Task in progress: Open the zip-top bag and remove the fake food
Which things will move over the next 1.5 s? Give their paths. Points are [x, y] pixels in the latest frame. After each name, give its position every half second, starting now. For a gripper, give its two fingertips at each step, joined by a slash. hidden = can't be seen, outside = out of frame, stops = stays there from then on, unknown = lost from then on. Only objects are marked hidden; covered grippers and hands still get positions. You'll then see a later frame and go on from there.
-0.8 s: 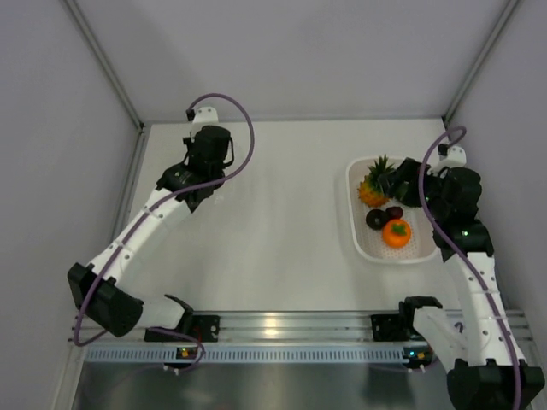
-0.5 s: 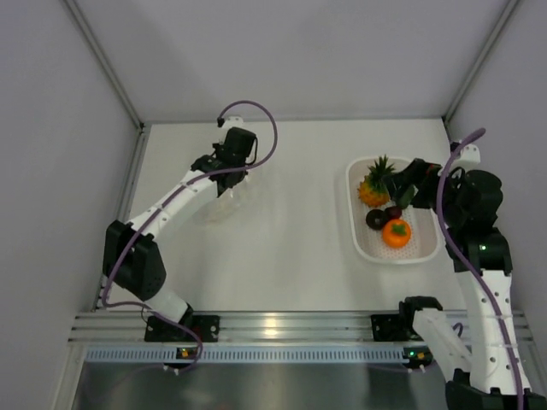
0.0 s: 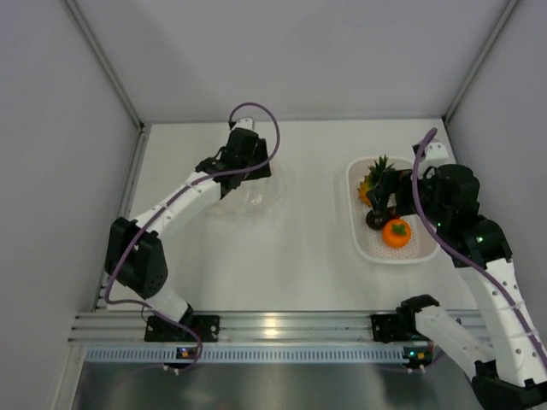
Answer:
clear zip-top bag: [246, 193] [255, 202] stops
robot's left gripper: [249, 170]/[268, 168] [210, 167]/[241, 162] [153, 198]/[189, 192] [146, 220]/[181, 215]
robot's right gripper: [368, 192]/[401, 188] [387, 185]/[424, 184] [405, 197]/[444, 197] [411, 209]/[451, 210]

